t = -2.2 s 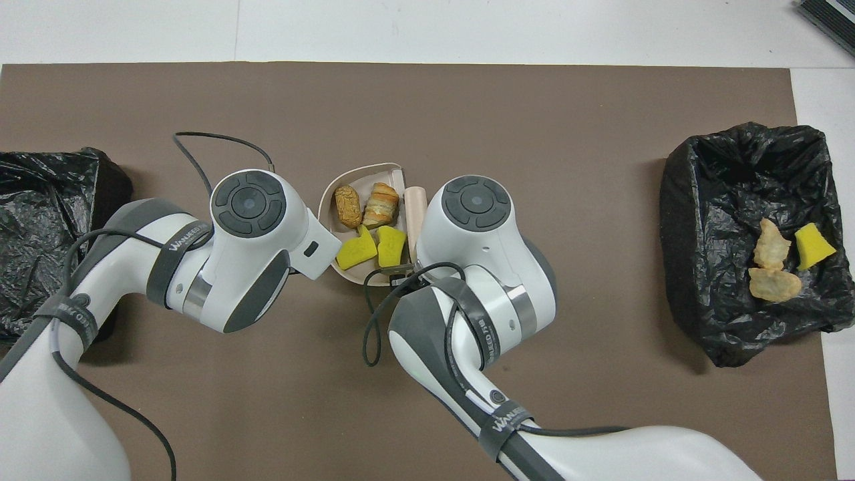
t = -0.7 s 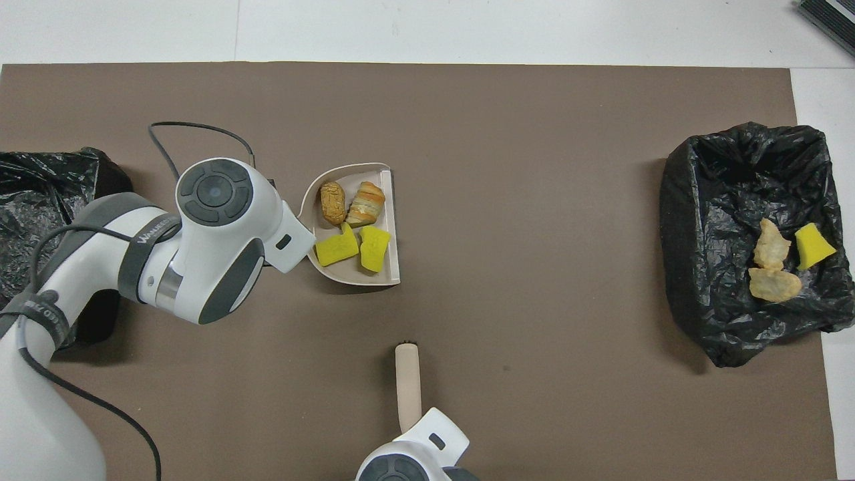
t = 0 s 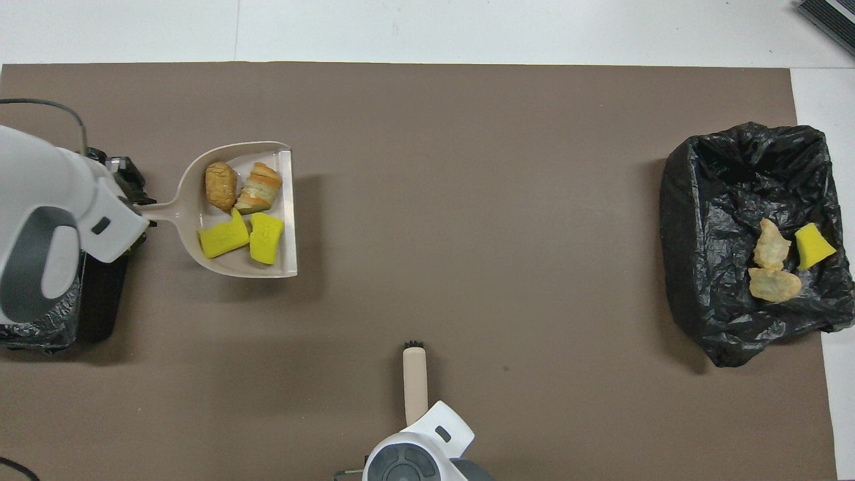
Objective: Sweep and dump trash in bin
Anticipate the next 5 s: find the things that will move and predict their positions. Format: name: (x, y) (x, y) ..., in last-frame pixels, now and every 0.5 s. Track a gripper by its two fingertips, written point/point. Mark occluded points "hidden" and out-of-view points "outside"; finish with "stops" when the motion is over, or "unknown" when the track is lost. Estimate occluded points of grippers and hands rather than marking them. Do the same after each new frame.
beige dustpan: (226, 210) (132, 217) hidden hidden hidden hidden hidden hidden hidden hidden (83, 211)
brown nugget: (220, 186) (124, 193) hidden hidden hidden (4, 218) (5, 222) (5, 223) (5, 223) hidden hidden
striped bread piece: (259, 187) (168, 192) hidden hidden hidden (39, 213) stops
yellow sponge piece: (224, 235) (133, 247) hidden hidden hidden hidden hidden hidden hidden hidden hidden
yellow sponge piece: (266, 238) (179, 243) hidden hidden hidden (4, 273) (2, 276) (0, 278) (0, 278) hidden hidden
left gripper: (135, 204)/(135, 220) (14, 221)/(17, 238) outside outside outside outside outside outside outside outside outside
right gripper: (413, 458)/(427, 458) (422, 424)/(458, 424) (637, 318)/(650, 344) (804, 250)/(804, 290) outside outside outside outside outside outside outside

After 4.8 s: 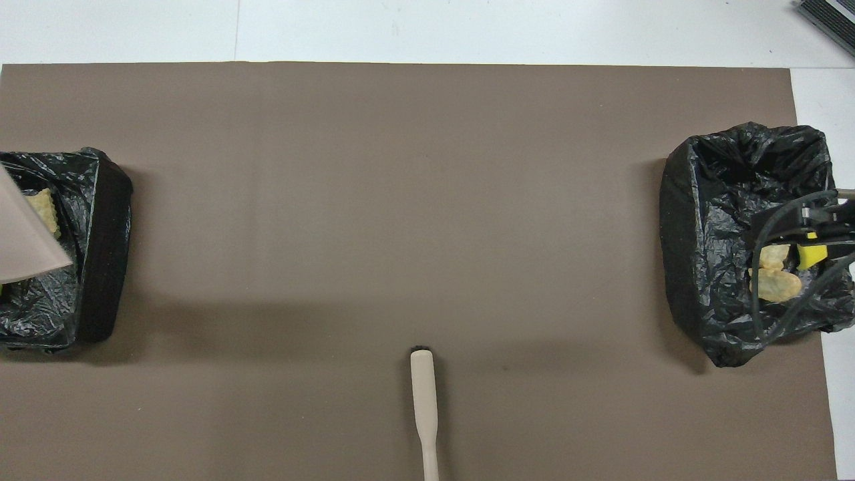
beige dustpan: (3, 238) (167, 183) (296, 161) (372, 153) (404, 163) (419, 181) (422, 189) stops
left gripper: outside (160, 231)/(175, 240) (256, 228)/(271, 234) (358, 220)/(374, 221) (397, 229)/(413, 229) (411, 245)/(427, 245) (401, 246)/(421, 246) (357, 224)/(394, 224) outside outside outside

